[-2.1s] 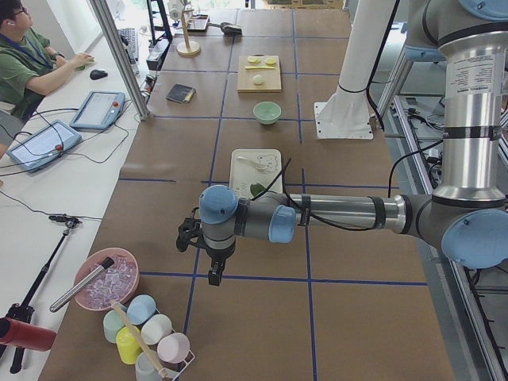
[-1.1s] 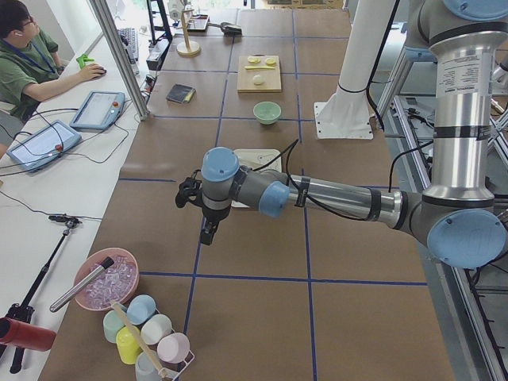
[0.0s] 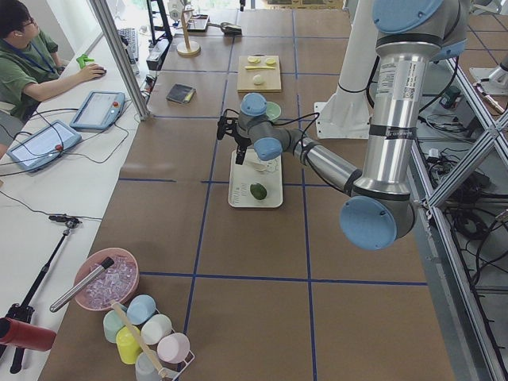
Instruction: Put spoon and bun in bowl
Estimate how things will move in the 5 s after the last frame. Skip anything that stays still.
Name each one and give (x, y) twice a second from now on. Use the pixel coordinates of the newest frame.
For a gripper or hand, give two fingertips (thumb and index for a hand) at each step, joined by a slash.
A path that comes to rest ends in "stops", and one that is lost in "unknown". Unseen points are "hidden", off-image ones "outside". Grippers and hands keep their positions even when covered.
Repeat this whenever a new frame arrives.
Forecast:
white spoon: (253, 164) (253, 164) (253, 164) (253, 164) (253, 164) (253, 164) (253, 161) (252, 155) (249, 143) (248, 129) (250, 120)
hand on the right: (97, 66)/(106, 70) (88, 61)/(96, 65) (80, 56)/(87, 60) (53, 57)/(60, 62) (41, 56)/(48, 61) (36, 54)/(44, 59) (35, 53)/(42, 57) (36, 54)/(43, 58) (38, 55)/(45, 59) (40, 57)/(48, 61) (42, 57)/(49, 61)
robot's left gripper: (238, 162)/(242, 144) (244, 154)/(247, 139) (248, 159)/(250, 146) (248, 163)/(250, 151) (248, 165)/(250, 154) (248, 166)/(249, 156) (248, 164)/(249, 160) (247, 158)/(247, 157) (243, 147)/(243, 146) (243, 125)/(243, 124) (245, 116)/(245, 115)
robot's right gripper: (243, 11)/(245, 7) (244, 20)/(246, 15) (243, 26)/(246, 22) (245, 32)/(247, 27) (246, 33)/(248, 28) (245, 33)/(248, 28) (245, 33)/(248, 28) (245, 34)/(248, 29) (246, 46)/(249, 40) (252, 67)/(254, 60) (256, 80)/(258, 71)

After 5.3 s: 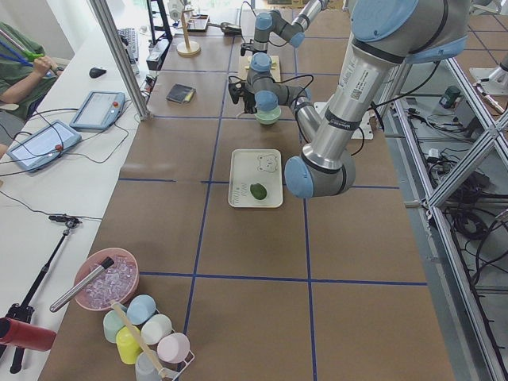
robot's left gripper: (247, 113)/(246, 112) (247, 109)/(247, 108) (251, 107)/(250, 106) (256, 107)/(255, 106) (254, 111)/(251, 101) (240, 118)/(238, 102) (222, 137)/(225, 121) (211, 150)/(216, 135) (199, 163)/(207, 148) (181, 195)/(195, 179) (185, 238)/(201, 218)
robot's right gripper: (256, 83)/(258, 74) (256, 82)/(257, 76) (256, 79)/(257, 78) (253, 73)/(253, 72) (252, 73)/(252, 72) (251, 80)/(252, 79) (258, 95)/(258, 95) (265, 103)/(266, 101) (266, 102)/(267, 96) (262, 98)/(264, 92) (246, 74)/(248, 68)

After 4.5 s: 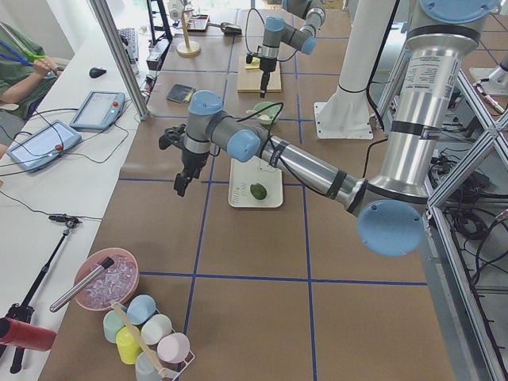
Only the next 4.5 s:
robot's left gripper: (181, 196)/(195, 180) (185, 239)/(201, 218) (191, 246)/(206, 224) (194, 249)/(208, 227) (213, 273)/(224, 246) (227, 283)/(236, 254) (227, 283)/(235, 254) (228, 283)/(236, 254) stops
robot's right gripper: (262, 98)/(264, 92) (245, 73)/(247, 68) (240, 44)/(239, 38) (246, 18)/(243, 11) (252, 5)/outside stops

